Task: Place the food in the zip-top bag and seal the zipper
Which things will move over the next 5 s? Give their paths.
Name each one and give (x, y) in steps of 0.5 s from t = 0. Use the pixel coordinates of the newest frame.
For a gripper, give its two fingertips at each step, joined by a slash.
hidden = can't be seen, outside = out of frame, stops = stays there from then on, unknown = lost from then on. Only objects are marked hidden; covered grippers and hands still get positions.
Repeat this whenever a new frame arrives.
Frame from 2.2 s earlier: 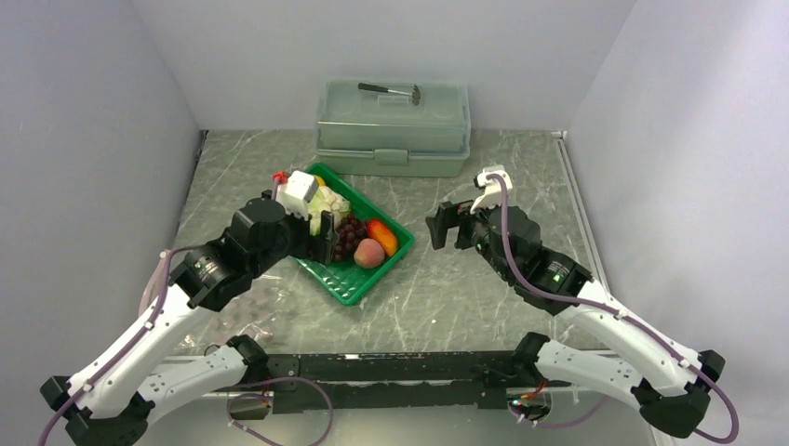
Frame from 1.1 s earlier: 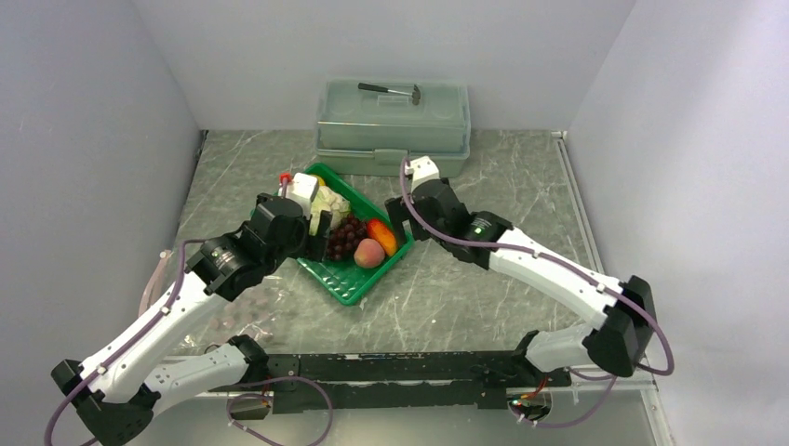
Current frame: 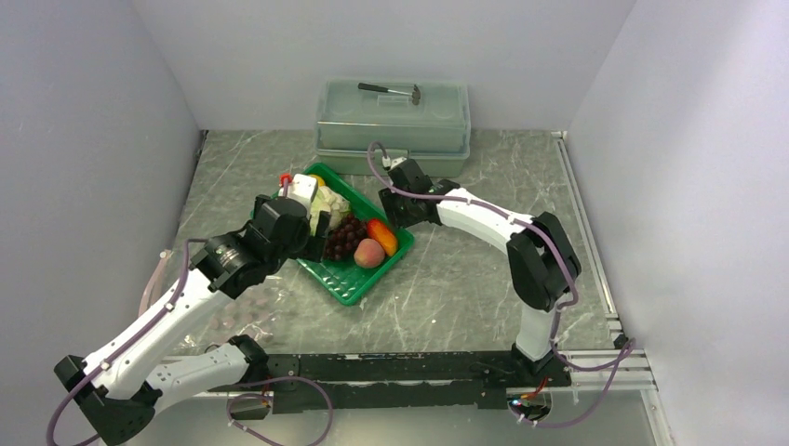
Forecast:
green plastic tray: (338, 233) (337, 233) (335, 233) (346, 236) (362, 240) (384, 239) (406, 238) (415, 238) stops
white cauliflower with green leaves: (325, 208) (325, 208) (325, 208) (340, 211) (359, 214) (382, 213) (405, 212) (415, 212) stops
bunch of dark red grapes: (343, 239) (342, 239) (341, 239) (349, 244) (362, 248) (382, 248) (401, 247) (411, 246) stops
pink peach: (369, 253) (368, 253) (367, 254) (374, 263) (385, 271) (404, 273) (422, 274) (430, 275) stops
red-orange mango: (382, 237) (382, 237) (381, 238) (391, 248) (406, 259) (425, 262) (444, 264) (452, 265) stops
yellow-orange citrus fruit: (313, 186) (313, 186) (313, 186) (330, 187) (354, 188) (383, 188) (411, 188) (424, 187) stops
dark purple round fruit: hidden hidden hidden hidden (326, 206) (352, 202) (377, 199) (388, 197) stops
robot's right gripper: (391, 225)/(406, 220) (389, 224)/(397, 221) (390, 226)/(394, 224) (396, 234)/(400, 232) (418, 248)/(422, 247) (446, 255)/(450, 254) (467, 257)/(472, 256) (465, 254)/(480, 253) (430, 236)/(447, 233) (383, 251)/(400, 246) (364, 259)/(381, 254)

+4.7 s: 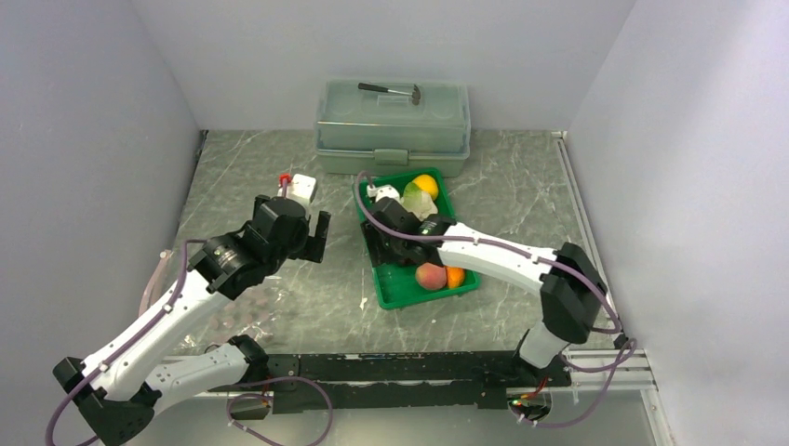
green plastic tray: (415, 238) (416, 238) (418, 238) (435, 242) (455, 244) stops
white cauliflower with green leaves: (415, 212) (416, 212) (418, 212) (432, 214) (456, 215) stops
bunch of dark red grapes: (411, 246) (411, 246) (413, 246) (431, 251) (449, 253) stops
pink peach: (430, 275) (431, 275) (432, 275) (450, 279) (468, 284) stops
red-orange mango: (452, 265) (453, 265) (455, 265) (472, 270) (489, 277) stops
yellow-orange citrus fruit: (424, 187) (424, 187) (425, 187) (436, 190) (460, 194) (467, 195) stops
dark purple round fruit: (388, 197) (389, 197) (389, 198) (404, 201) (431, 199) stops
robot's left gripper: (280, 228)/(319, 239) (280, 228)/(319, 239) (280, 229)/(320, 239) (281, 229)/(320, 240) (281, 229)/(320, 240) (281, 229)/(320, 240) (280, 228)/(320, 239) (265, 226)/(307, 232) (231, 240)/(276, 238) (192, 262)/(235, 247) (181, 270)/(221, 251)
robot's right gripper: (372, 256)/(389, 250) (364, 263)/(381, 257) (372, 263)/(374, 262) (388, 267)/(391, 266) (409, 265)/(412, 264) (413, 261)/(417, 260) (405, 256)/(421, 254) (383, 244)/(404, 238) (337, 241)/(361, 227) (287, 271)/(307, 249) (252, 278)/(269, 250)

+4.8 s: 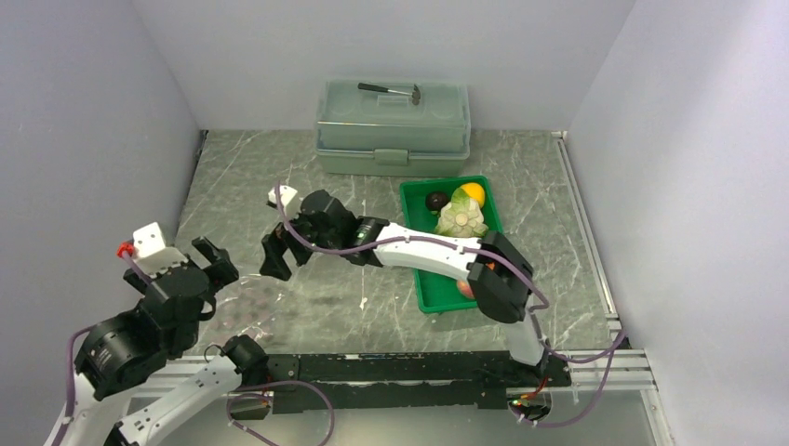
clear zip-top bag with pink zipper: (216, 304) (216, 304) (216, 304) (221, 300) (237, 290) (255, 274) (290, 255) (326, 235) (344, 232) (355, 233) (351, 237)
robot's left gripper: (183, 268)/(225, 250) (182, 269)/(222, 250) (182, 269)/(223, 251) (182, 269)/(223, 251) (182, 269)/(223, 250) (191, 263)/(233, 247) (217, 244)/(258, 235) (257, 223)/(295, 221) (258, 207)/(289, 199) (262, 200)/(284, 189) (279, 208)/(291, 196)
robot's right gripper: (261, 273)/(280, 247) (242, 287)/(256, 259) (247, 292)/(260, 265) (261, 281)/(261, 281) (274, 272)/(274, 272) (299, 263)/(299, 263) (339, 246)/(339, 246) (381, 237)/(381, 237) (403, 242)/(403, 242) (417, 245)/(417, 245) (418, 249)/(418, 249)

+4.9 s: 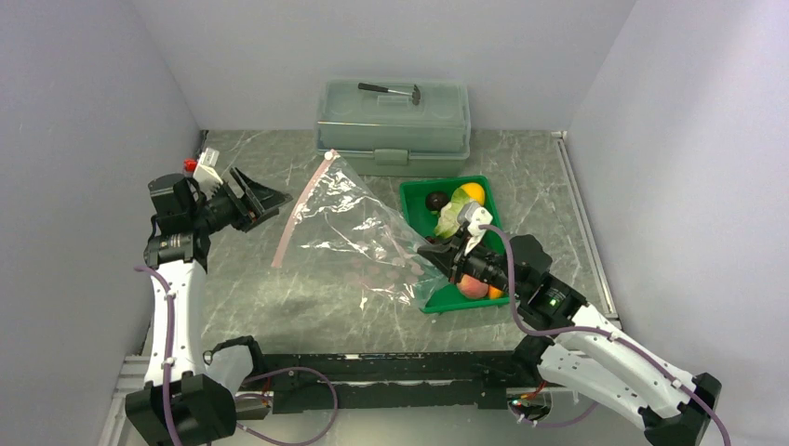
clear zip-top bag with pink zipper: (351, 237) (352, 239) (352, 241) (352, 243) (351, 243) (350, 243) (347, 239) (340, 232) (311, 209) (276, 209) (286, 215)
robot's left gripper: (278, 209)/(290, 197) (287, 209)/(295, 201) (299, 214)/(306, 210) (303, 217)/(308, 215) (311, 224)/(314, 224) (311, 224)/(311, 224) (310, 223)/(310, 223) (299, 209)/(299, 209) (273, 199)/(273, 199) (255, 199)/(255, 199) (272, 207)/(272, 207)
robot's right gripper: (418, 249)/(418, 249) (420, 251)/(420, 251) (420, 255)/(420, 255) (422, 255)/(422, 255) (421, 255)/(421, 255) (420, 254)/(420, 254) (420, 254)/(420, 254) (412, 256)/(418, 246) (405, 247)/(421, 228) (395, 243)/(410, 227) (368, 237)/(380, 226)

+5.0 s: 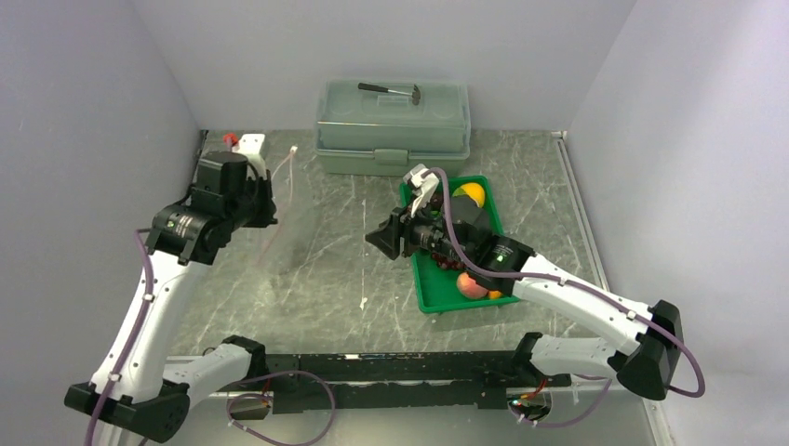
clear zip-top bag with pink zipper: (287, 216) (326, 227) (361, 237) (365, 243) (368, 250) (373, 258) (374, 262) (362, 263) (338, 270) (332, 269) (340, 256)
robot's left gripper: (275, 208)/(275, 208) (321, 215)/(321, 215) (345, 222)/(345, 222) (353, 224)/(353, 224) (356, 227)/(356, 227) (371, 244)/(371, 244) (369, 252)/(369, 252) (369, 250)/(369, 250) (361, 246)/(361, 246) (357, 242)/(357, 242) (357, 237)/(357, 237)
robot's right gripper: (366, 236)/(379, 226) (358, 211)/(360, 210) (361, 209)/(361, 209) (359, 213)/(359, 213) (370, 239)/(370, 239) (366, 245)/(366, 245) (366, 245)/(366, 245) (360, 244)/(360, 244) (346, 245)/(367, 254) (343, 242)/(367, 252) (337, 243)/(361, 253)

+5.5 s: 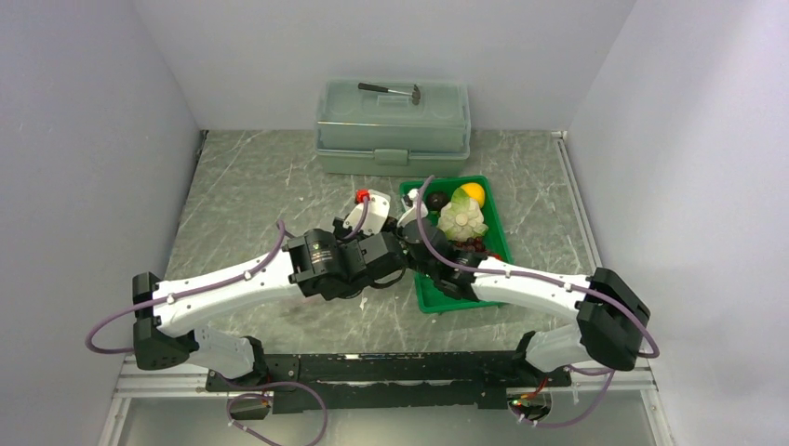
clear zip-top bag with pink zipper: (339, 259) (338, 258) (336, 256) (329, 249) stops
robot's left gripper: (346, 242)/(346, 242) (342, 244)/(342, 244) (340, 243)/(340, 243) (337, 241)/(337, 241) (334, 238)/(334, 238) (330, 237)/(330, 237) (331, 241)/(331, 241) stops
robot's right gripper: (343, 245)/(369, 251) (349, 241)/(377, 243) (357, 240)/(385, 239) (391, 238)/(423, 235) (435, 236)/(471, 236) (445, 240)/(482, 235) (450, 222)/(486, 222) (449, 209)/(482, 212) (444, 206)/(476, 210) (447, 208)/(466, 210) (453, 191)/(472, 193)

